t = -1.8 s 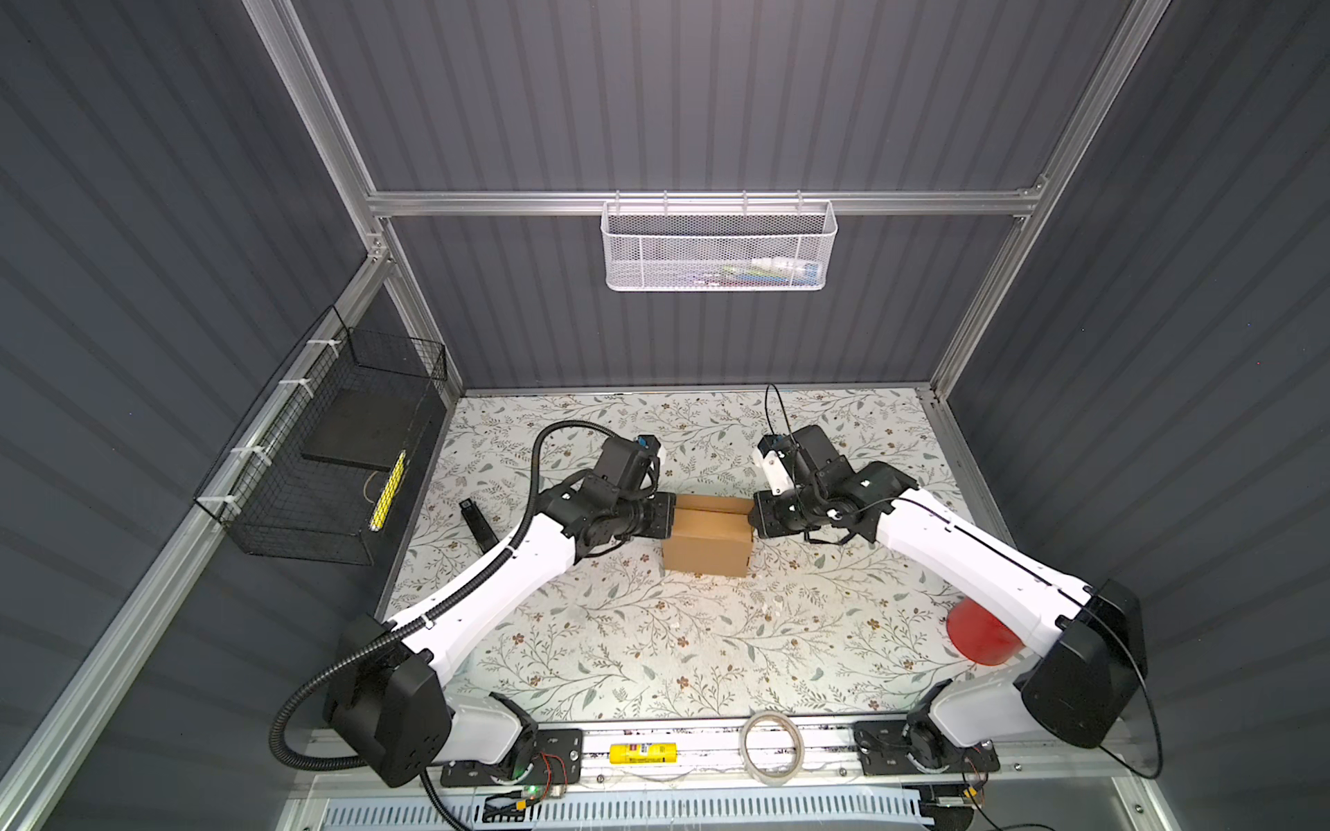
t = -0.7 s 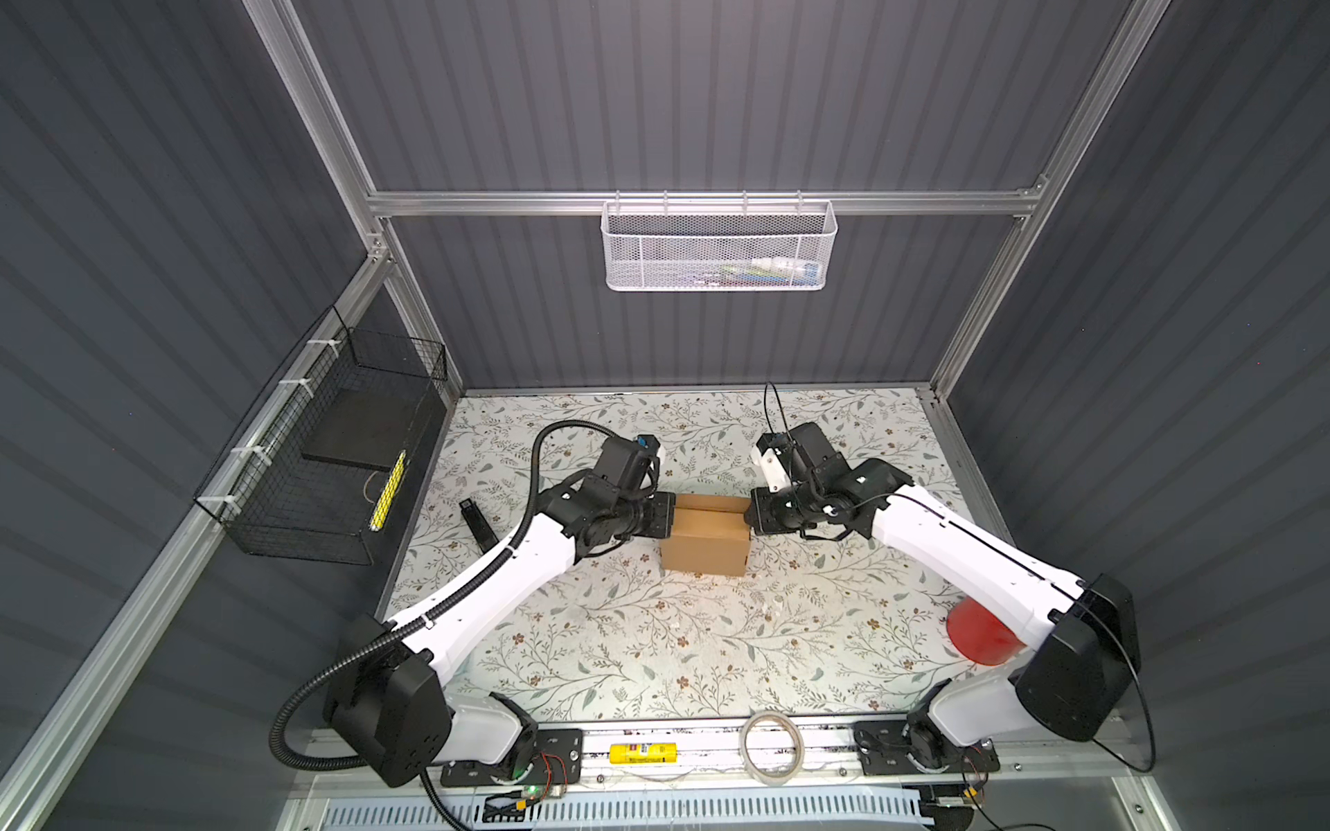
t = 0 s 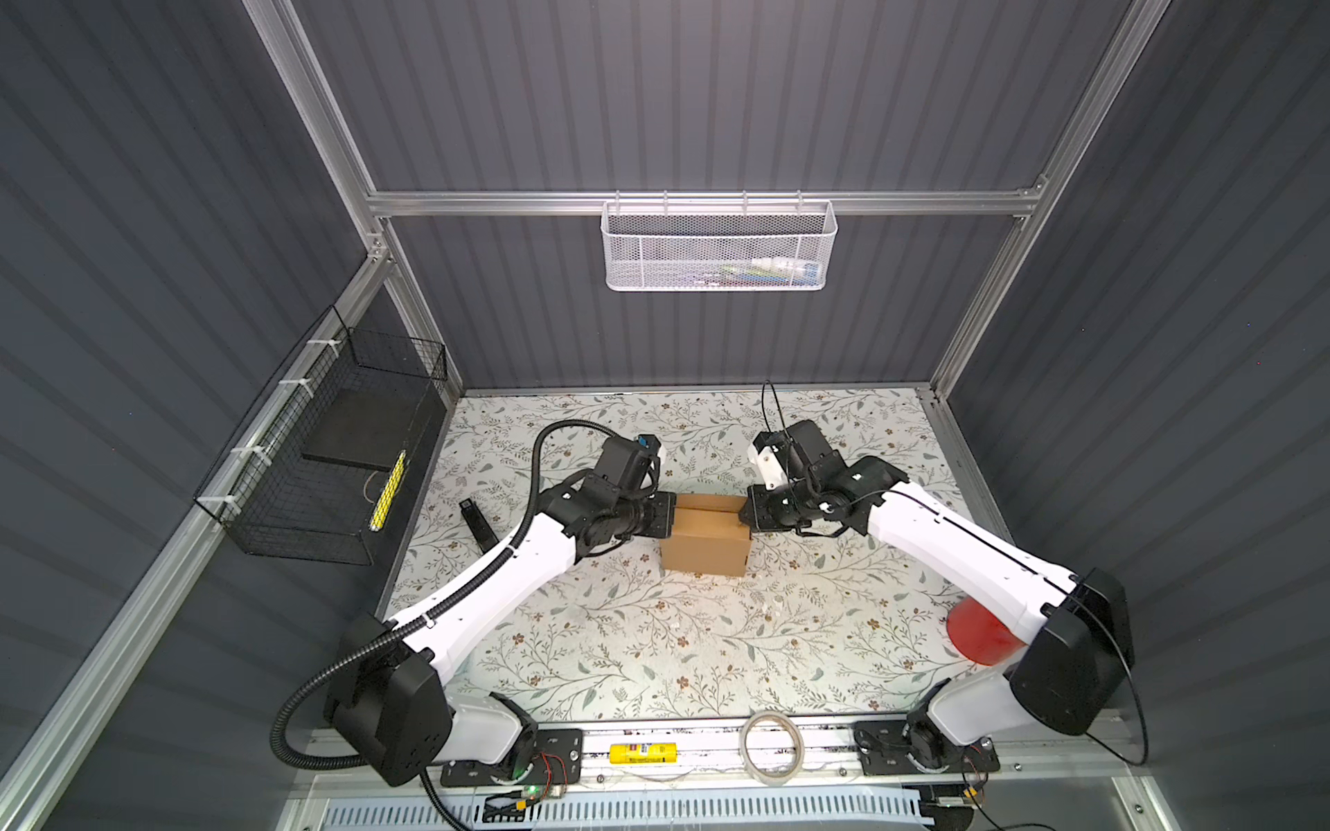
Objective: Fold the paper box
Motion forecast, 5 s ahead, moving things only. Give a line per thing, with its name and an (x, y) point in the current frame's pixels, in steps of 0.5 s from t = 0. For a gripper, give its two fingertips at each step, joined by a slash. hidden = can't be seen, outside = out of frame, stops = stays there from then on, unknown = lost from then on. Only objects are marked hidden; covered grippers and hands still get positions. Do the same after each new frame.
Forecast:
robot's right gripper: (739, 518)/(744, 517) (732, 522)/(737, 522) (741, 516)/(750, 515) (757, 511)/(767, 510) (757, 513)/(766, 511) (760, 516)/(769, 515) stops

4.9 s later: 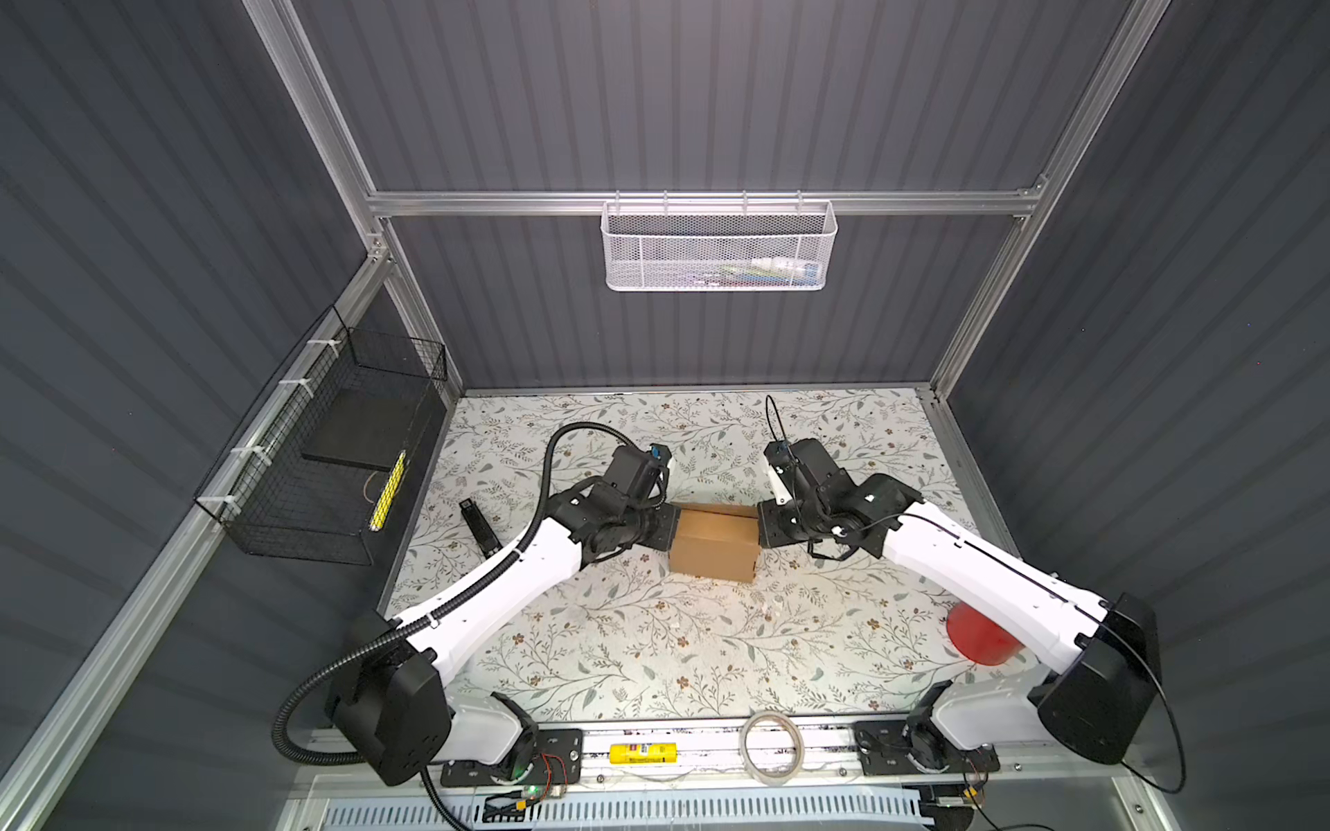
robot's right gripper: (762, 524)/(763, 523) (754, 529)/(770, 525) (768, 523)/(791, 507) (750, 544)/(773, 505) (742, 546)/(759, 504) (740, 537)/(755, 494) (746, 540)/(762, 491) (735, 536)/(746, 489) (731, 533)/(739, 494) (732, 539)/(739, 502) (733, 537)/(740, 507)

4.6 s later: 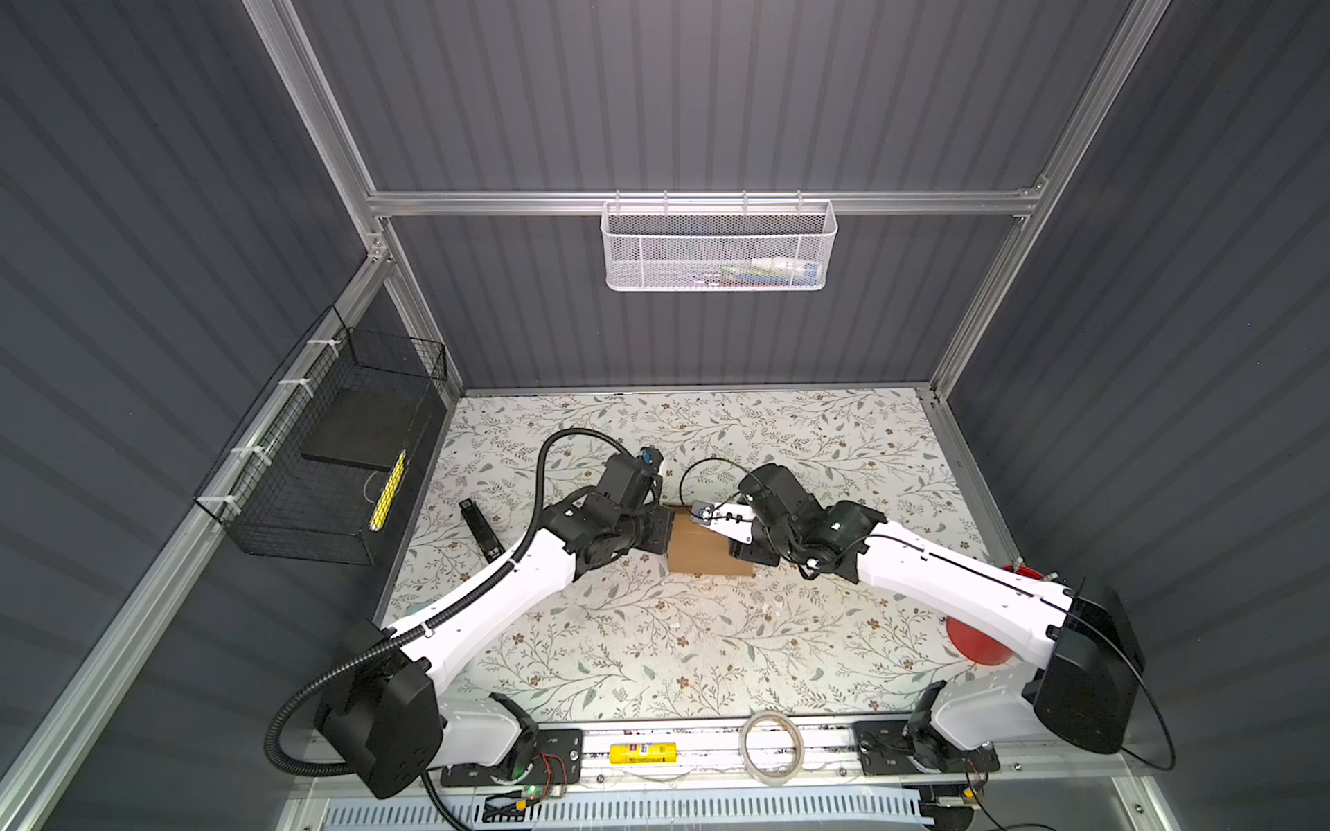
robot's left gripper: (663, 523)/(664, 523) (660, 522)/(667, 523) (651, 523)/(664, 526) (633, 517)/(653, 519) (639, 501)/(661, 498) (651, 490)/(671, 485) (654, 495)/(670, 489) stops

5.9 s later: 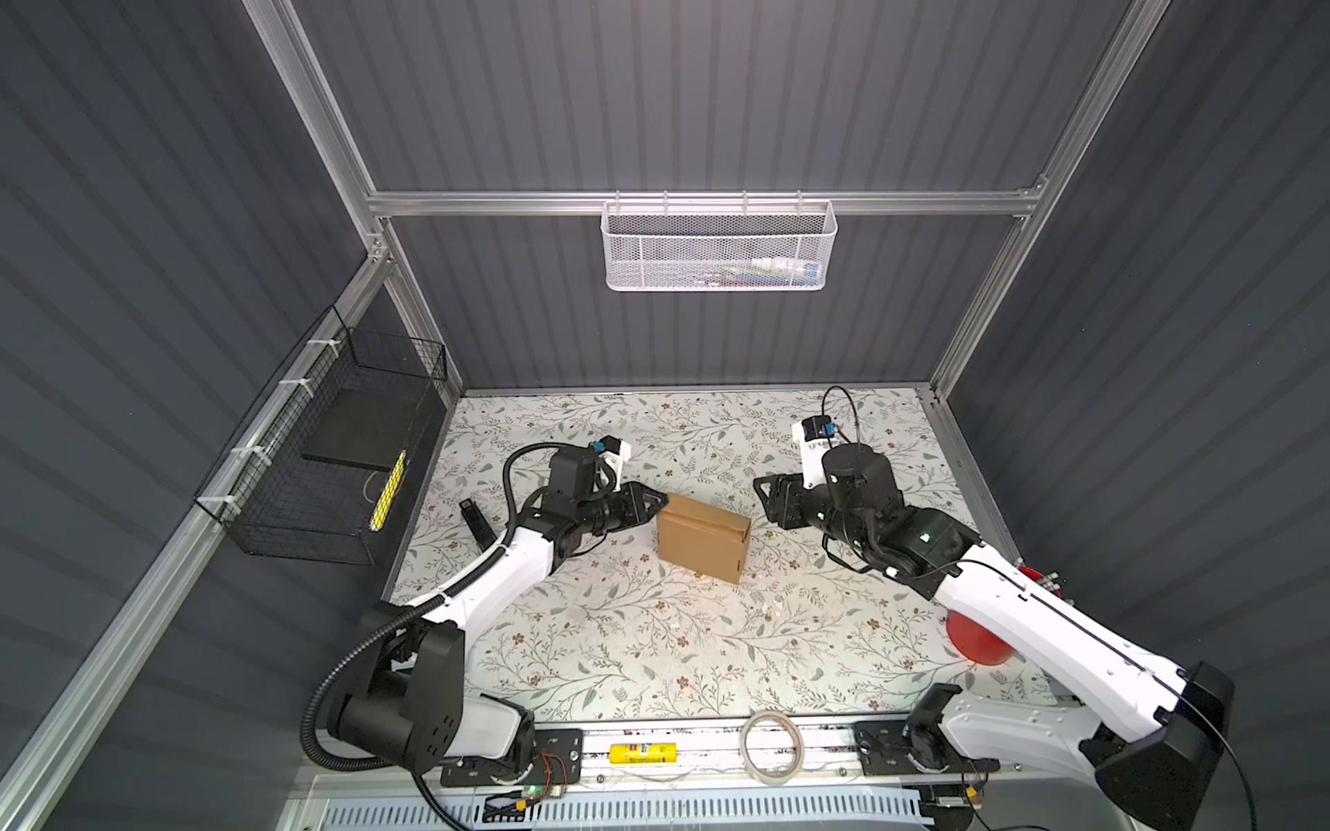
robot's right gripper: (755, 482)/(784, 479) (755, 506)/(777, 512) (746, 513)/(765, 521) (740, 517)/(757, 524) (738, 523)/(754, 530) (737, 524)/(751, 530) (737, 525)/(749, 531) (739, 526)/(748, 531) stops

